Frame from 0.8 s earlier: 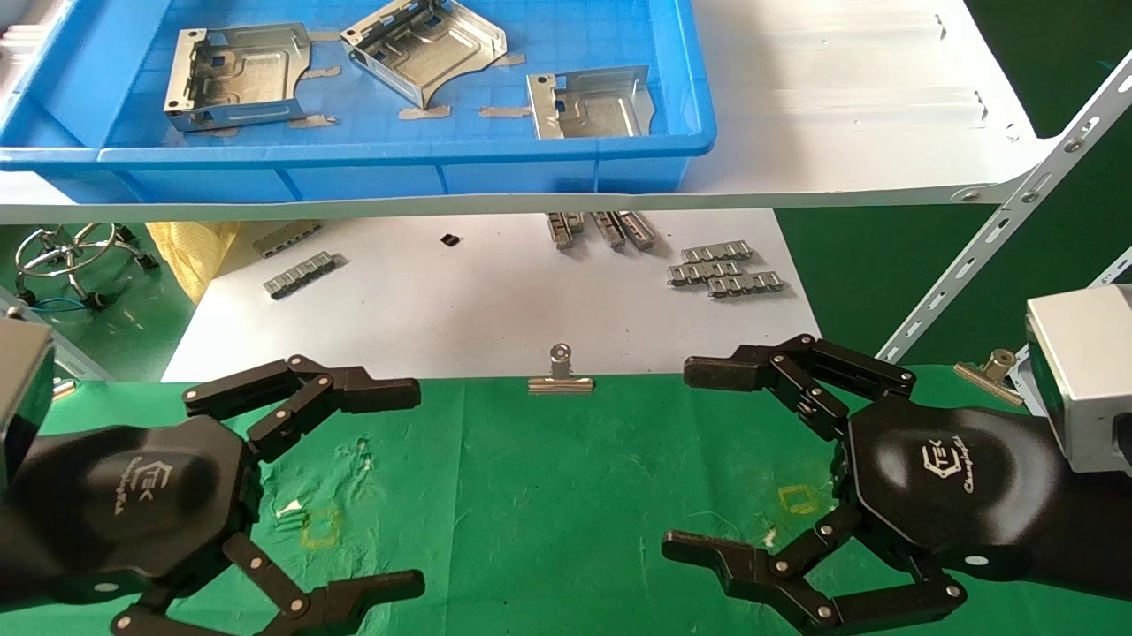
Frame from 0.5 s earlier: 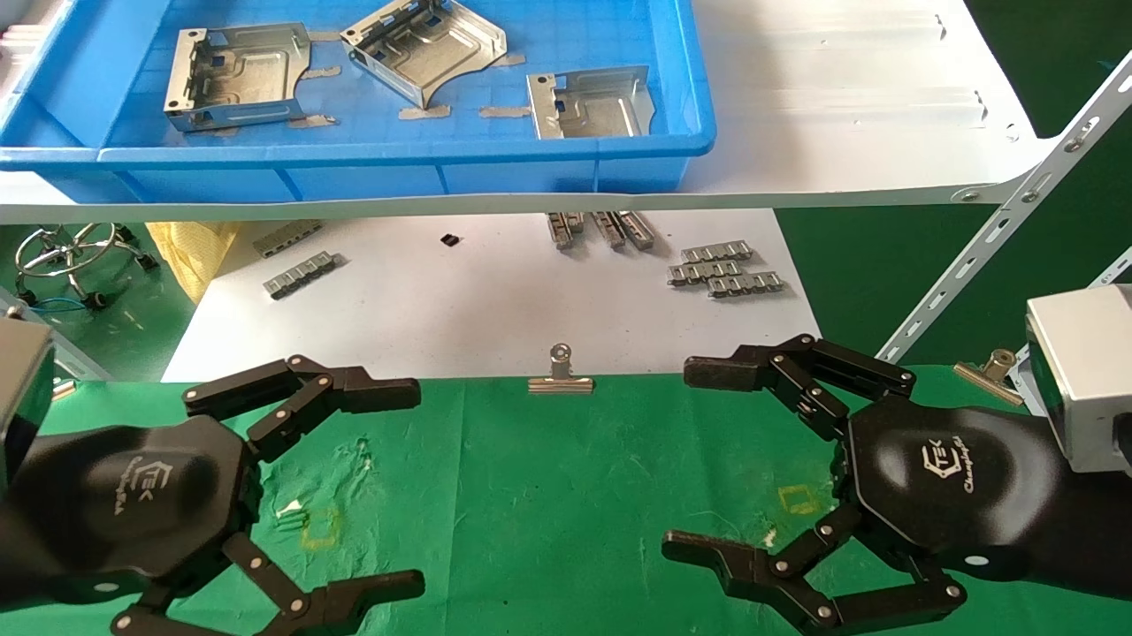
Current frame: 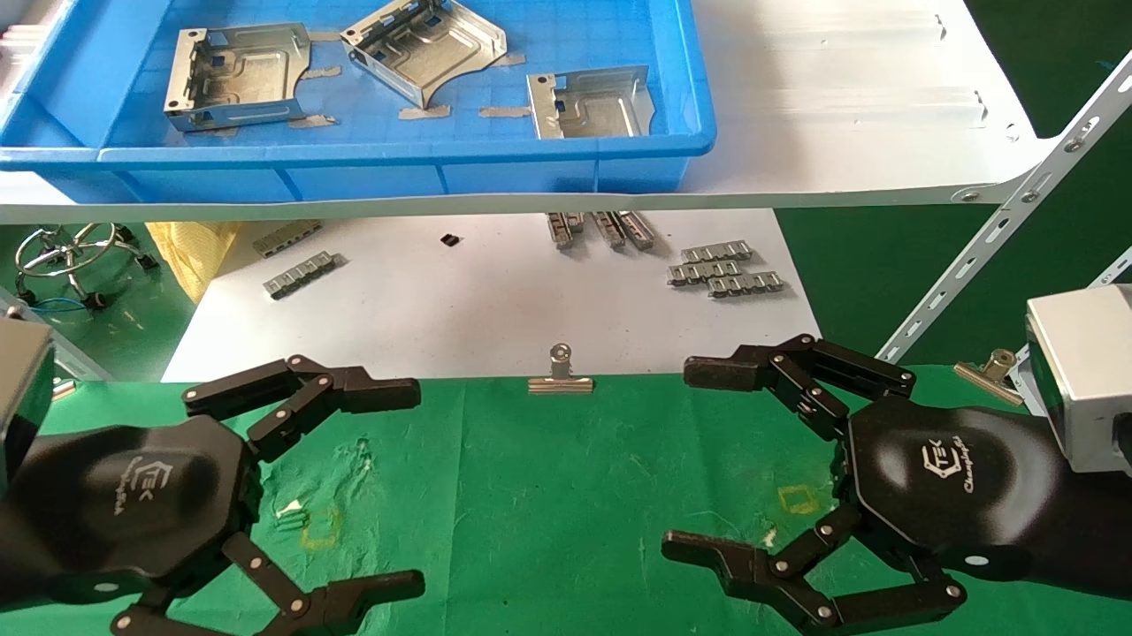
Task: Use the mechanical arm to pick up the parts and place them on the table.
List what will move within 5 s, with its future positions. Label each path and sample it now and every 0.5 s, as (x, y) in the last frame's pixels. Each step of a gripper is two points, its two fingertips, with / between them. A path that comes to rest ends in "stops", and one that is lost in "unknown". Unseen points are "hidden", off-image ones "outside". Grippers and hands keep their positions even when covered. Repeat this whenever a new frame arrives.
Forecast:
silver sheet metal bracket: (424, 48) (424, 48) (424, 48) (424, 48) (424, 48) (424, 48) (424, 48) (424, 48) (424, 48) (426, 24) (468, 44)
robot's left gripper: (380, 596)/(387, 437) (380, 596)/(387, 437) (380, 596)/(387, 437) (382, 576)/(386, 419) (409, 189)/(372, 84) outside (437, 26)/outside (423, 39)/(370, 2) (409, 34)/(381, 15) outside outside
robot's right gripper: (619, 549)/(635, 383) (619, 549)/(634, 383) (613, 539)/(628, 389) (598, 503)/(609, 412) (594, 469)/(598, 440) (595, 458)/(596, 450) (595, 458)/(596, 450) (595, 458)/(596, 450) (594, 467)/(597, 442) (598, 501)/(609, 414) (612, 537)/(627, 390)

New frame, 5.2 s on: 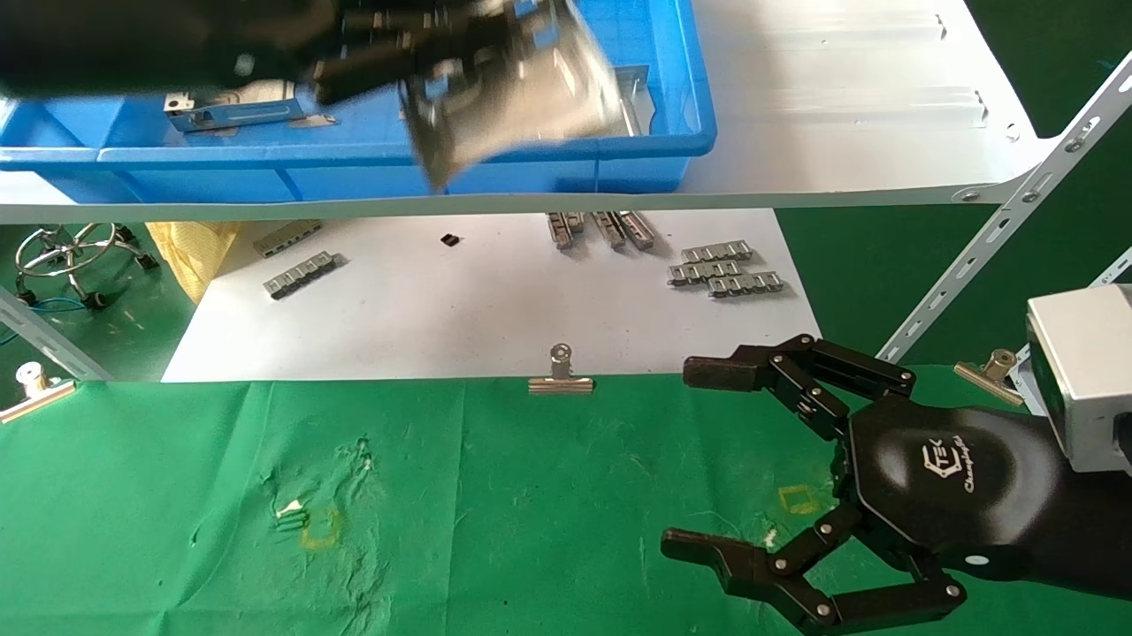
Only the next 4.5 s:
silver sheet metal bracket: (508, 88) (403, 324) (341, 462) (310, 532) stops
robot's left gripper: (462, 60)/(457, 45) (387, 295)/(386, 279) (335, 448)/(337, 435) (313, 505)/(316, 493) (311, 485)/(312, 461) (308, 478)/(300, 426) (325, 488)/(313, 409) (352, 492)/(341, 397) (370, 509)/(364, 398) (378, 558)/(380, 418)

